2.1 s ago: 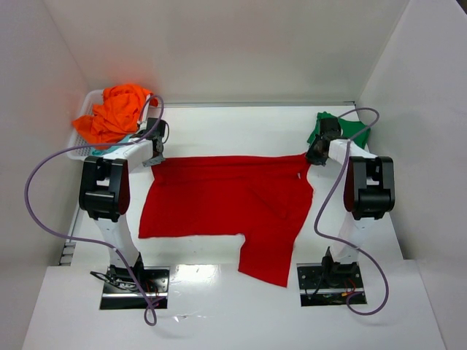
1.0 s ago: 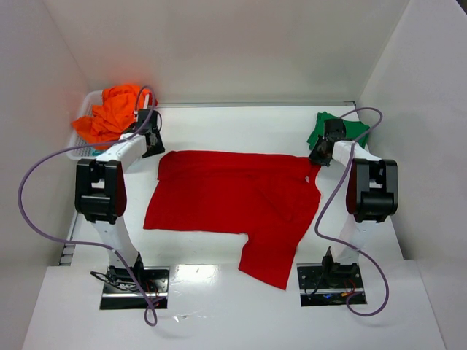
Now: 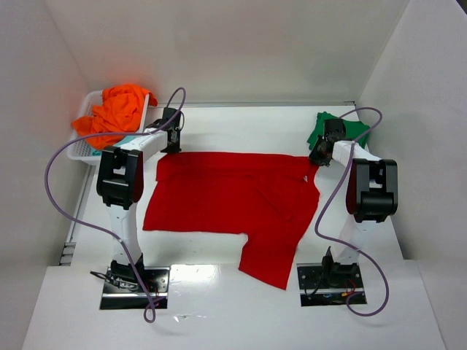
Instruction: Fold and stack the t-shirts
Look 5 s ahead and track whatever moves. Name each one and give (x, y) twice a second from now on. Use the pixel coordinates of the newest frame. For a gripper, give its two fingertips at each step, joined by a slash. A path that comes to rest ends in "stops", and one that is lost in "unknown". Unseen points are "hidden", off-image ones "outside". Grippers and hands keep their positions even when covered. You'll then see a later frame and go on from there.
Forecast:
red t-shirt: (239, 204) (238, 203) (237, 202) (236, 201) (236, 201) (236, 201) (236, 201) (235, 200) (232, 195) (235, 190) (237, 185)
left gripper: (171, 153)/(176, 152) (163, 152)/(173, 150) (156, 151)/(169, 148) (149, 150)/(166, 146) (156, 146)/(172, 145) (163, 151)/(172, 150) (164, 151)/(169, 150) (160, 150)/(165, 148) (157, 142)/(159, 135) (164, 137)/(161, 121) (171, 134)/(163, 108)
right gripper: (310, 159)/(313, 163) (310, 159)/(313, 163) (309, 159)/(312, 163) (309, 159)/(312, 163) (309, 159)/(312, 163) (309, 159)/(312, 163) (309, 159)/(312, 163) (309, 159)/(312, 163) (307, 153)/(313, 158) (304, 144)/(317, 151) (301, 135)/(321, 145)

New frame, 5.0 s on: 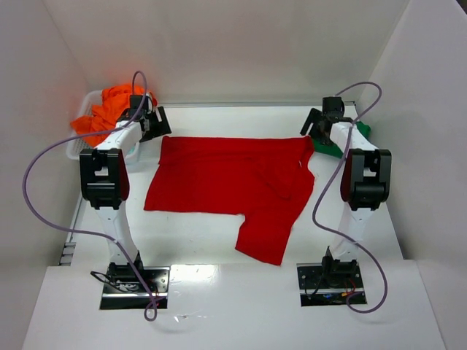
red t-shirt: (237, 185) (237, 185) (237, 185) (237, 185) (240, 186) (257, 190) (260, 191) stops
left gripper: (171, 133)/(162, 107) (180, 154)/(172, 127) (182, 171)/(176, 143) (183, 175)/(176, 146) (183, 173)/(176, 145) (182, 172)/(175, 144) (200, 175)/(192, 146) (225, 173)/(217, 142) (251, 171)/(241, 139) stops
right gripper: (301, 134)/(321, 144) (299, 157)/(320, 171) (290, 180)/(312, 196) (293, 185)/(311, 198) (305, 187)/(309, 191) (320, 180)/(323, 185) (313, 180)/(322, 189) (303, 180)/(313, 186) (293, 179)/(304, 184) (289, 182)/(299, 186) (285, 183)/(295, 188)

